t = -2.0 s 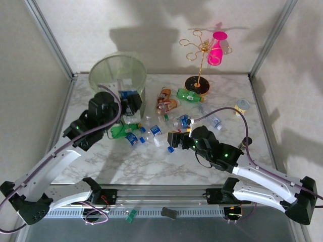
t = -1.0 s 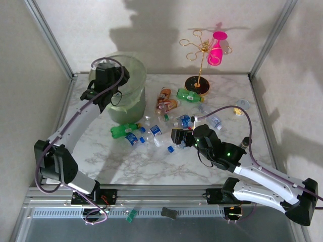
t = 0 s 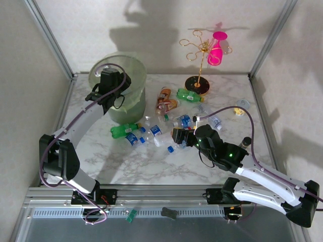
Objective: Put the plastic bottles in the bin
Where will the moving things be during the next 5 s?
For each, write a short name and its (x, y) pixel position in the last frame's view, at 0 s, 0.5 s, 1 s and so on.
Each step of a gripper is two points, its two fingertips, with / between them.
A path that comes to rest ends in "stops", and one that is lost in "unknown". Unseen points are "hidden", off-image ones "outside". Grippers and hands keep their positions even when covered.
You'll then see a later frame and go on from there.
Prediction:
clear bottle with pale blue label and blue cap: (183, 143) (183, 143) (183, 143) (183, 143) (183, 143) (183, 143) (183, 143) (183, 143) (183, 144) (181, 141) (178, 136)
robot's left gripper: (117, 84)/(125, 78) (118, 84)/(126, 77) (117, 84)/(128, 76) (116, 78)/(128, 71) (114, 68)/(124, 61) (136, 95)/(147, 96) (137, 119)/(146, 122) (138, 119)/(147, 123) (138, 119)/(147, 124) (139, 120)/(148, 124) (142, 121)/(154, 126)
robot's right gripper: (175, 129)/(193, 128) (175, 129)/(193, 128) (174, 129)/(192, 127) (174, 127)/(192, 125) (175, 125)/(193, 123) (188, 118)/(202, 123) (187, 133)/(199, 144) (188, 133)/(197, 145) (186, 134)/(194, 144) (188, 131)/(194, 138) (184, 118)/(191, 123)

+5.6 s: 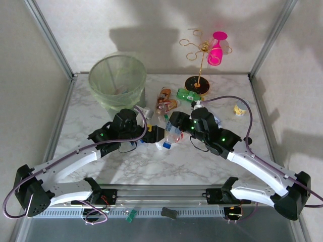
clear bottle with pale blue label and blue cap: (173, 131) (174, 131) (174, 131) (174, 131) (174, 130) (173, 129) (158, 104) (138, 73) (124, 58) (118, 66) (118, 77)
robot's left gripper: (155, 128)/(165, 131) (161, 129)/(162, 129) (158, 127)/(167, 131) (169, 139)/(178, 145) (172, 142)/(175, 144) (171, 140)/(174, 143) (160, 122)/(165, 124) (144, 84)/(150, 84) (129, 74)/(134, 72) (124, 83)/(129, 80) (122, 86)/(132, 79)
robot's right gripper: (171, 116)/(179, 119) (171, 115)/(178, 118) (172, 115)/(179, 118) (172, 115)/(179, 118) (172, 114)/(179, 117) (172, 113)/(180, 116) (178, 110)/(191, 114) (184, 111)/(197, 115) (186, 112)/(200, 116) stops

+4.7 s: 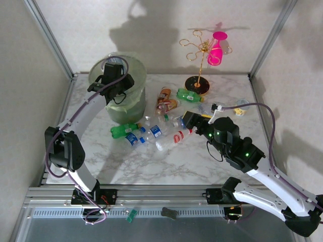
clear bottle with pale blue label and blue cap: (116, 70) (120, 84) (123, 87) stops
robot's left gripper: (124, 84)/(130, 80) (122, 86)/(132, 79) (118, 83)/(131, 74) (117, 81)/(130, 71) (113, 80)/(128, 74) (119, 104)/(133, 103) (122, 113)/(135, 112) (121, 115)/(135, 114) stops
robot's right gripper: (186, 112)/(201, 116) (187, 113)/(202, 117) (189, 114)/(204, 118) (190, 115)/(204, 118) (188, 115)/(203, 119) (184, 116)/(200, 120) (180, 126)/(196, 131) (187, 125)/(200, 134) (191, 118)/(201, 130) (192, 111)/(199, 123) (193, 113)/(199, 124)

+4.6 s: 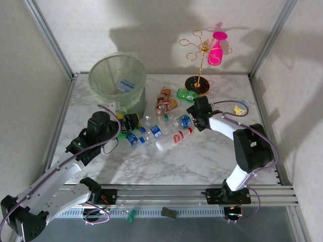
clear bottle with blue label and white cap: (186, 122) (186, 122) (187, 120) (187, 115) (178, 117) (167, 125) (163, 127) (157, 119) (143, 103) (130, 93) (116, 84)
robot's left gripper: (122, 115)/(136, 114) (123, 115)/(137, 114) (123, 115)/(137, 114) (123, 115)/(137, 115) (142, 120)/(156, 123) (154, 125)/(167, 130) (162, 128)/(169, 131) (158, 124)/(165, 126) (134, 91)/(143, 91) (111, 71)/(120, 67) (114, 80)/(123, 76)
robot's right gripper: (191, 112)/(199, 124) (193, 113)/(198, 123) (195, 114)/(199, 122) (199, 104)/(203, 111) (181, 105)/(186, 108) (169, 112)/(175, 114) (163, 115)/(169, 115) (166, 112)/(178, 114) (178, 109)/(192, 112) (181, 110)/(196, 113) (181, 111)/(196, 114)

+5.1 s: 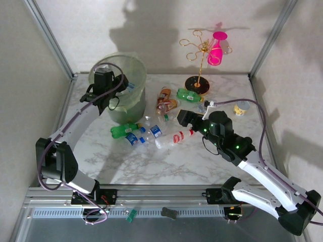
clear bottle with blue label and white cap: (114, 82) (113, 83) (114, 85) (121, 92) stops
clear Pepsi bottle with blue cap: (132, 139) (132, 139) (132, 139) (132, 139) (132, 139) (132, 139) (132, 139) (132, 138) (132, 138) (137, 138) (142, 138)
clear Pepsi bottle with blue cap: (154, 132) (154, 132) (154, 132) (154, 132) (154, 132) (154, 132) (155, 132) (155, 132) (155, 132) (159, 133) (163, 135)
robot's left gripper: (115, 83)/(123, 79) (117, 81)/(124, 77) (116, 82)/(126, 76) (115, 83)/(128, 75) (114, 71)/(128, 65) (128, 86)/(141, 86) (119, 116)/(133, 113) (116, 137)/(131, 133) (124, 134)/(138, 129) (133, 141)/(147, 138) (138, 146)/(150, 144)
robot's right gripper: (180, 112)/(195, 115) (179, 112)/(194, 115) (179, 112)/(194, 115) (180, 112)/(194, 115) (179, 111)/(194, 114) (176, 115)/(191, 117) (177, 118)/(192, 121) (178, 122)/(194, 125) stops

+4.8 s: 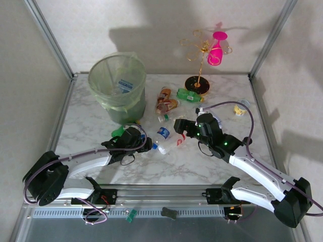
clear Pepsi bottle with blue cap: (141, 139) (143, 138) (144, 124) (145, 110) (146, 96) (125, 67) (120, 70) (121, 74) (126, 88) (123, 90) (123, 91)
robot's left gripper: (137, 144)/(149, 142) (140, 146)/(149, 145) (140, 144)/(148, 143) (143, 127)/(152, 128) (143, 104)/(153, 105) (124, 77)/(133, 73) (121, 79)/(129, 74) (121, 84)/(130, 79) (119, 85)/(131, 77) (114, 81)/(126, 72) (115, 85)/(125, 80)

